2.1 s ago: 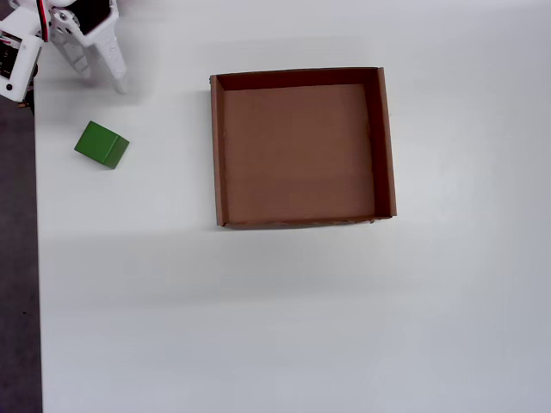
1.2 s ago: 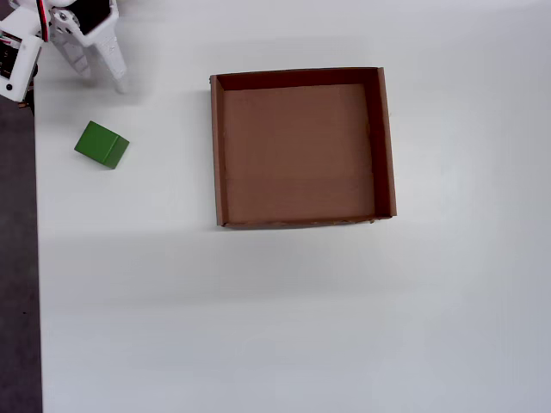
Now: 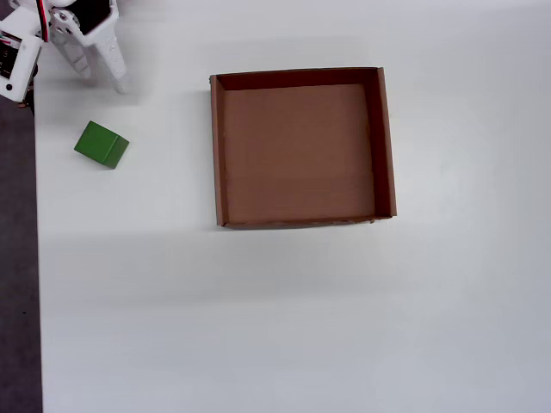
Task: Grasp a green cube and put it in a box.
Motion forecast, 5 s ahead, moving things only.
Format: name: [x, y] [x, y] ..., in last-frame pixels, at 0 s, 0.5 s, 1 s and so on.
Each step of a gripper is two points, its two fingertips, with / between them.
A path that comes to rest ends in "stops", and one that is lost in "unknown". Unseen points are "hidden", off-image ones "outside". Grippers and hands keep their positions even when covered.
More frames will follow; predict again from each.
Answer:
gripper: [83, 66]/[94, 77] [76, 80]/[87, 91] [64, 91]/[78, 110] [58, 120]/[79, 151] [78, 139]/[100, 168] [79, 138]/[90, 152] [79, 139]/[85, 148] [95, 167]/[103, 174] [177, 173]/[188, 176] [243, 125]/[255, 120] [267, 145]/[278, 140]

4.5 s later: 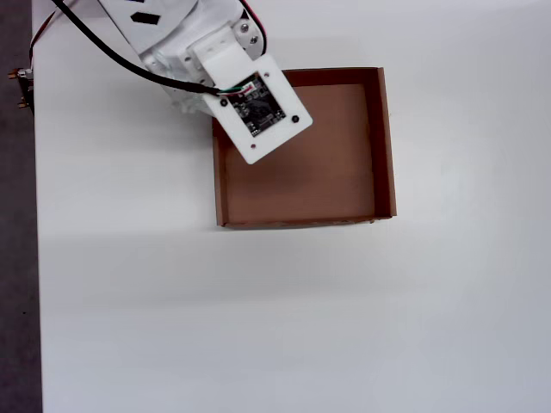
green cube: hidden hidden hidden [276, 105] [273, 112] [271, 123] stops
gripper: [243, 125]/[255, 120] [267, 145]/[278, 140] [279, 123]/[288, 116] [269, 113]/[278, 107] [268, 124]/[277, 119] [272, 142]/[281, 136] [260, 142]/[278, 133] [128, 110]/[150, 111] [96, 73]/[113, 81] [98, 72]/[113, 80] [102, 68]/[116, 77]

